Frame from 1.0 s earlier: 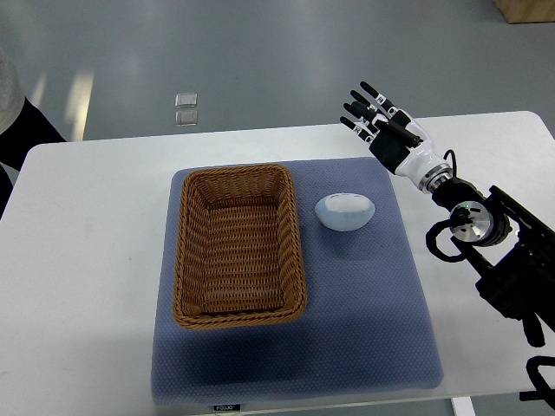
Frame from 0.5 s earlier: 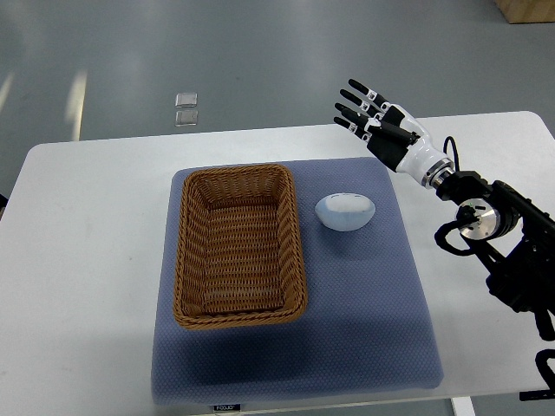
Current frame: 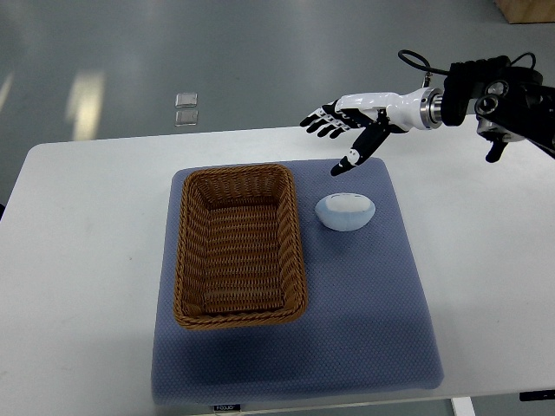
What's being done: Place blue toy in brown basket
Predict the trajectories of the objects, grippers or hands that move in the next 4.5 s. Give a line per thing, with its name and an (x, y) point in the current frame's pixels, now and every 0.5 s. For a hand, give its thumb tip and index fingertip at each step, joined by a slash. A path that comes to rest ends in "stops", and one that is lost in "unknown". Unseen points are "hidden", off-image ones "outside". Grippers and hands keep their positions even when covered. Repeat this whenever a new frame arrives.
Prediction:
pale blue egg-shaped plush toy: (345, 211) (345, 211) (346, 212) (347, 205) (325, 173) (233, 209) (235, 221) (237, 233) (238, 243) (238, 243)
black and white five-fingered robot hand: (334, 172)/(302, 124) (358, 205)/(323, 164) (348, 228)/(320, 188) (341, 220)/(328, 189) (319, 184)/(310, 152) (228, 220)/(214, 186) (242, 169)/(230, 129) (255, 118)/(247, 72) (281, 83)/(274, 33) (356, 111)/(347, 71)

